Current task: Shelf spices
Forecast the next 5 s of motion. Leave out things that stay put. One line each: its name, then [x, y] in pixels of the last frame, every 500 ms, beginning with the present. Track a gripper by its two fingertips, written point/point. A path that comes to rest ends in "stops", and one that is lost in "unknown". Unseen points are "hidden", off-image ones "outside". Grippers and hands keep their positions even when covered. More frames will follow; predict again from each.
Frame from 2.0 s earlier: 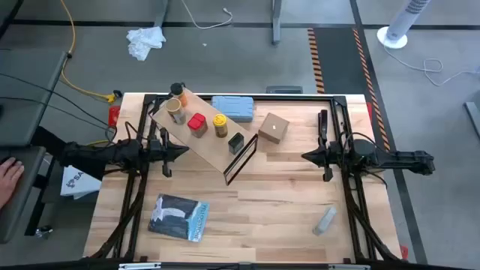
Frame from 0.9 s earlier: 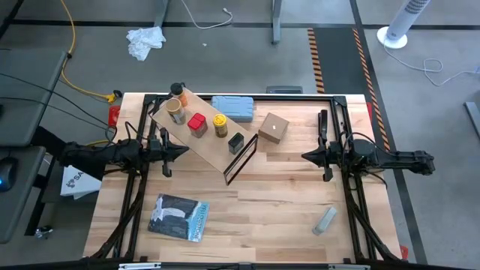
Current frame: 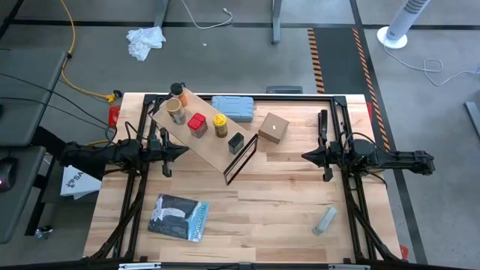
black spice tin: [236, 143] [236, 143] [236, 143] [236, 143] [236, 143] [236, 143] [236, 143] [237, 143] [238, 139] [240, 136] [241, 133]
robot's left gripper: [189, 149]/[189, 149] [189, 149]/[189, 149] [189, 149]/[189, 149] [189, 149]/[189, 149] [187, 145]/[187, 145] [177, 127]/[177, 127] [177, 149]/[177, 149] [181, 156]/[181, 156] [180, 159]/[180, 159] [185, 157]/[185, 157] [153, 106]/[153, 106]
robot's right gripper: [301, 156]/[301, 156] [301, 156]/[301, 156] [317, 132]/[317, 132] [331, 116]/[331, 116] [261, 107]/[261, 107] [268, 75]/[268, 75] [271, 151]/[271, 151] [259, 144]/[259, 144] [256, 134]/[256, 134] [267, 119]/[267, 119] [277, 109]/[277, 109]

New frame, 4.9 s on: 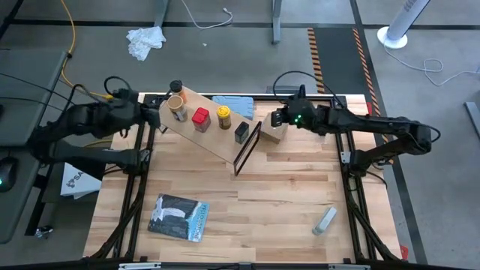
wooden shelf with black legs: [209, 128] [209, 128] [209, 128] [209, 128] [215, 131] [223, 134] [229, 137] [231, 139] [233, 141] stops
spice grinder with tan lid: [178, 108] [177, 109] [177, 110] [179, 122] [186, 128] [195, 134] [200, 139] [204, 142] [208, 145] stops
orange spice bottle with black cap: [179, 92] [179, 92] [179, 92] [179, 93] [184, 96] [190, 101] [194, 105] [196, 108] [198, 112] stops
red spice tin: [201, 120] [201, 120] [201, 120] [202, 121] [209, 123] [217, 127] [223, 130] [227, 132] [230, 134] stops
spice jar with yellow lid: [223, 117] [223, 117] [223, 117] [225, 118] [232, 120] [241, 123] [247, 125] [250, 126] [253, 127] stops
black spice tin: [241, 133] [241, 133] [241, 133] [243, 133] [250, 135] [260, 136] [266, 138] [270, 140] [274, 142] stops
robot's left gripper: [159, 105]/[159, 105] [147, 101]/[147, 101] [144, 96]/[144, 96] [144, 101]/[144, 101] [154, 117]/[154, 117] [162, 122]/[162, 122] [170, 131]/[170, 131] [174, 144]/[174, 144] [176, 151]/[176, 151] [185, 156]/[185, 156] [166, 127]/[166, 127]
robot's right gripper: [276, 110]/[276, 110] [275, 112]/[275, 112] [272, 117]/[272, 117] [273, 116]/[273, 116] [272, 116]/[272, 116] [272, 116]/[272, 116] [272, 116]/[272, 116] [274, 121]/[274, 121] [298, 138]/[298, 138] [290, 134]/[290, 134] [289, 135]/[289, 135]

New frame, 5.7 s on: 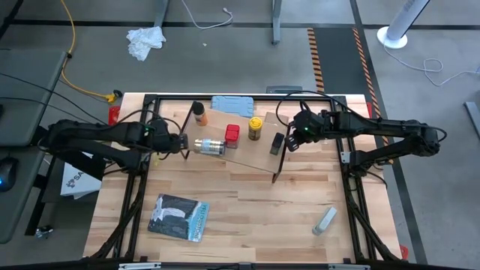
orange spice bottle with black cap: [199, 114] [199, 115] [198, 116] [193, 116] [193, 116] [193, 116] [194, 118] [194, 121] stops
black spice tin: [277, 143] [278, 140] [278, 137] stops
robot's left gripper: [176, 143]/[176, 143] [179, 150]/[179, 150] [183, 157]/[183, 157] [191, 159]/[191, 159] [175, 129]/[175, 129] [168, 140]/[168, 140] [174, 148]/[174, 148] [175, 157]/[175, 157] [167, 153]/[167, 153] [188, 153]/[190, 155] [210, 143]/[210, 159]
robot's right gripper: [291, 136]/[291, 136] [291, 127]/[291, 127] [284, 123]/[284, 123] [283, 120]/[283, 120] [283, 122]/[283, 122] [283, 122]/[283, 122] [283, 122]/[283, 122] [283, 122]/[283, 122] [284, 121]/[284, 121] [292, 115]/[292, 115] [288, 120]/[288, 120]

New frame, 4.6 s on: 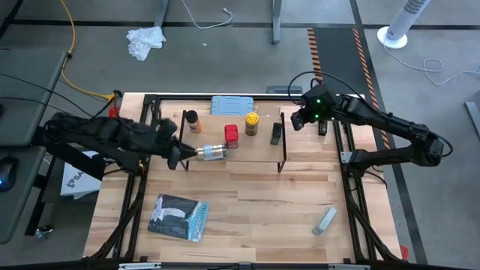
spice grinder with tan lid: [211, 152] [211, 152] [211, 152] [212, 152] [213, 151] [224, 139] [230, 125] [231, 116] [232, 113] [235, 116] [235, 116]
robot's left gripper: [196, 149]/[198, 153] [208, 137]/[207, 155] [205, 143]/[206, 161] [203, 145]/[205, 163] [201, 143]/[204, 157] [216, 127]/[216, 144] [224, 114]/[224, 131] [220, 104]/[222, 121] [222, 108]/[224, 125] [226, 107]/[228, 124] [226, 107]/[228, 124]
robot's right gripper: [292, 115]/[292, 115] [288, 120]/[288, 120] [288, 120]/[288, 120] [288, 120]/[288, 120] [283, 119]/[283, 119] [277, 118]/[277, 118] [255, 113]/[255, 102] [241, 126]/[244, 105] [239, 121]/[244, 99] [239, 126]/[241, 105] [238, 126]/[240, 108]

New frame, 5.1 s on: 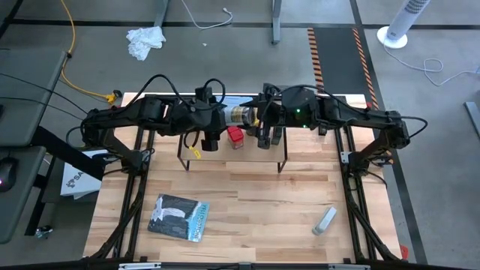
spice grinder with tan lid: [235, 116] [229, 94] [223, 73] [220, 59] [218, 64] [215, 66] [221, 76] [232, 95] [240, 109] [247, 112] [273, 119]
robot's left gripper: [225, 106]/[227, 124] [194, 96]/[205, 114] [189, 73]/[189, 82] [206, 61]/[206, 75] [211, 55]/[210, 68] [210, 55]/[209, 64] [208, 66]/[212, 77] [235, 92]/[236, 105] [248, 98]/[249, 112] [242, 104]/[243, 118] [208, 94]/[211, 113]
robot's right gripper: [238, 125]/[240, 107] [237, 112]/[242, 97] [230, 71]/[233, 57] [226, 68]/[229, 57] [222, 76]/[225, 64] [221, 77]/[224, 65] [237, 74]/[244, 55] [242, 120]/[244, 100] [234, 129]/[236, 110] [236, 126]/[239, 113] [270, 132]/[274, 119]

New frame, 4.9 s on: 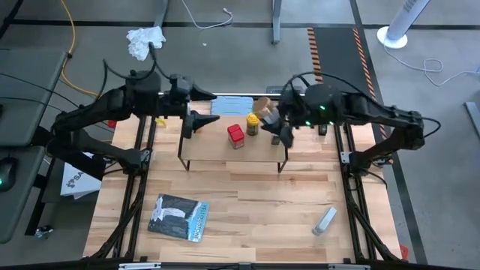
spice grinder with tan lid: [267, 113] [263, 155] [245, 188] [237, 194] [235, 190] [223, 188] [197, 188] [189, 190] stops
robot's left gripper: [215, 97]/[217, 116] [217, 131]/[216, 148] [224, 174]/[216, 195] [233, 185]/[229, 208] [236, 179]/[233, 202] [235, 179]/[233, 196] [203, 177]/[201, 193] [181, 179]/[183, 193] [187, 179]/[189, 197] [183, 156]/[188, 175] [183, 106]/[192, 122]
robot's right gripper: [263, 127]/[266, 114] [259, 172]/[265, 159] [240, 200]/[242, 185] [239, 212]/[238, 196] [233, 200]/[233, 184] [234, 199]/[234, 184] [237, 204]/[239, 182] [239, 200]/[241, 180] [240, 203]/[241, 182] [238, 195]/[240, 175] [233, 190]/[236, 170]

